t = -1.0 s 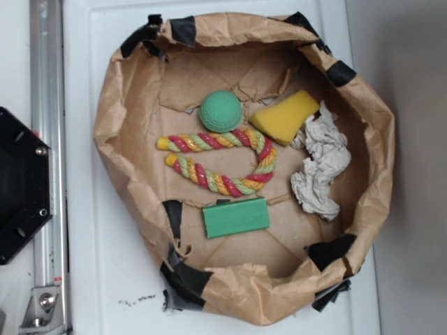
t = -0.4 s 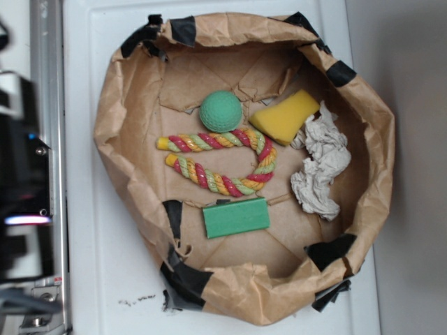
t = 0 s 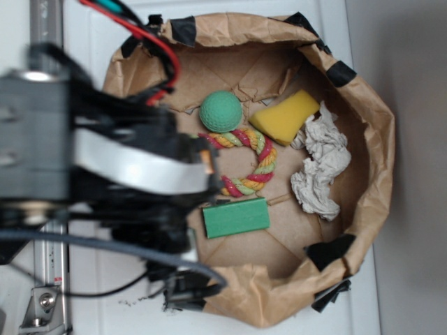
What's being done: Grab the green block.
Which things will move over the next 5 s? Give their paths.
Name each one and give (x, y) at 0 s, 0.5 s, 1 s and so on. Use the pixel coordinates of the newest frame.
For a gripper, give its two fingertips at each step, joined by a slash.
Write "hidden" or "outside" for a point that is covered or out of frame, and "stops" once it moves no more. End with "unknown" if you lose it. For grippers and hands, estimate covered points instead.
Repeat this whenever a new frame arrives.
robot gripper: (157, 119)/(157, 213) (214, 108)/(214, 198) (220, 87)/(217, 174) (245, 76)/(236, 157) (235, 127)/(229, 206) (230, 155)/(226, 223) (233, 177)/(230, 230) (237, 186)/(235, 223) (244, 167)/(241, 202) (247, 156)/(241, 229) (244, 164)/(240, 234)

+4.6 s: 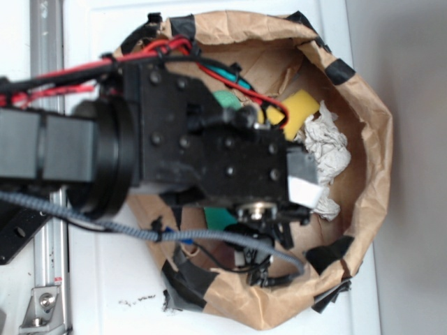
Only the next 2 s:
robot gripper: (248, 154)/(241, 234) (244, 167)/(239, 234) (239, 180)/(237, 234) (235, 193)/(236, 234) (248, 174)/(246, 213)

